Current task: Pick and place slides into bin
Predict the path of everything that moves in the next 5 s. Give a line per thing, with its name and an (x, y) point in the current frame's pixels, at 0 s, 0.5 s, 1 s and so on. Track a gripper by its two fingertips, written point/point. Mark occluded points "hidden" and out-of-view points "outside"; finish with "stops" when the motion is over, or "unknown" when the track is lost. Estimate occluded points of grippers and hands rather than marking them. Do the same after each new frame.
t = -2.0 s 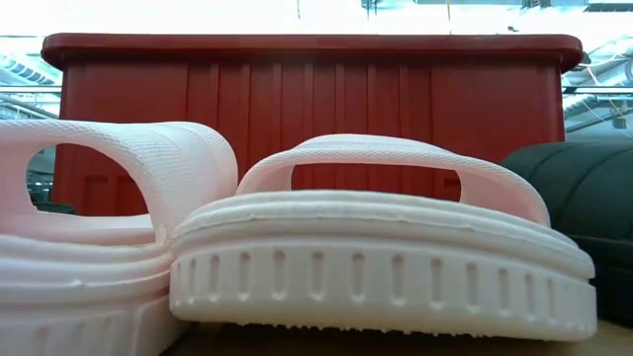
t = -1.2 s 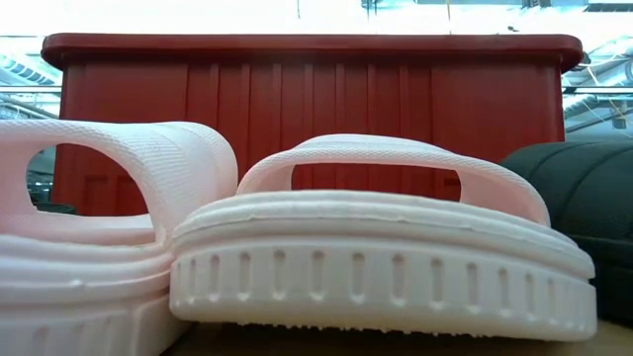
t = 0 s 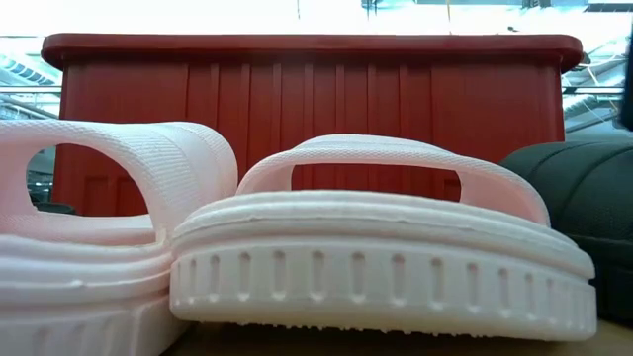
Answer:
black slide sandal: (584, 229) (584, 226) (581, 226) (578, 226) (578, 225) (559, 133) (550, 100) (515, 79) (472, 56) (441, 42) (418, 33)
right gripper: (625, 127)/(631, 131) (620, 154)/(631, 173) (605, 157)/(628, 191) (592, 152)/(624, 205) (611, 151)/(625, 197) outside outside outside outside outside outside

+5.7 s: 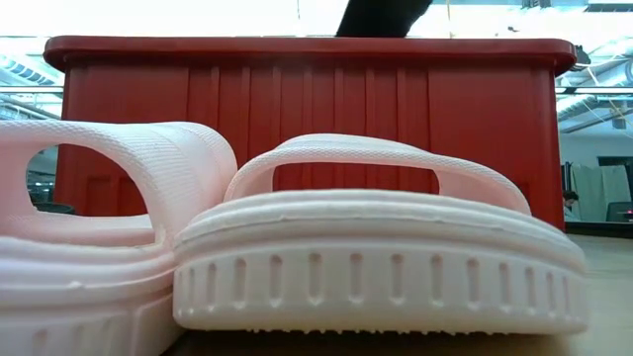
black slide sandal: (386, 20) (402, 25) hidden hidden hidden hidden hidden hidden hidden hidden hidden
red plastic bin: (311, 140) (311, 140) (311, 140) (311, 140) (311, 140) (314, 139) (318, 137) (328, 136) stops

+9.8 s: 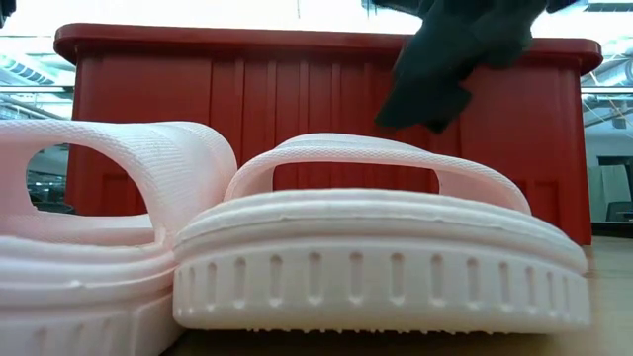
pink slide sandal: (378, 239) (378, 242) (379, 246) (380, 250) (381, 196) (388, 45) (356, 8) hidden hidden (372, 22) hidden
right gripper: (384, 124)/(435, 131) (389, 130)/(423, 153) (395, 136)/(411, 175) (397, 140)/(406, 179) (402, 108)/(404, 160) outside outside outside outside (388, 10)/(401, 28) (391, 51)/(405, 64)

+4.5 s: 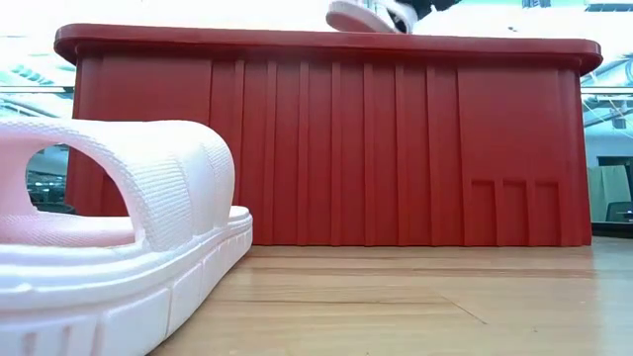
right gripper: (388, 10)/(401, 28) (391, 51)/(405, 64) outside outside outside outside outside outside outside outside outside

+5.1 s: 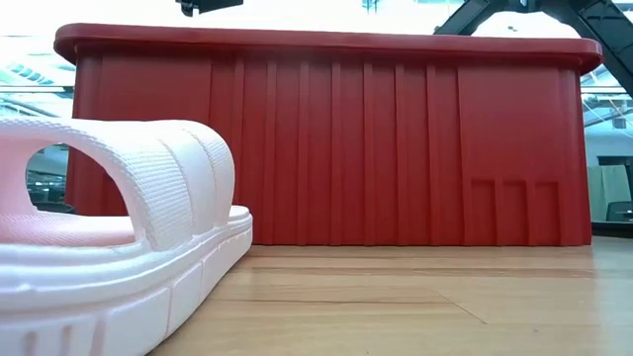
right gripper: outside outside outside outside outside outside outside outside (301, 29)/(339, 53) (293, 1)/(328, 24) (297, 0)/(325, 10)

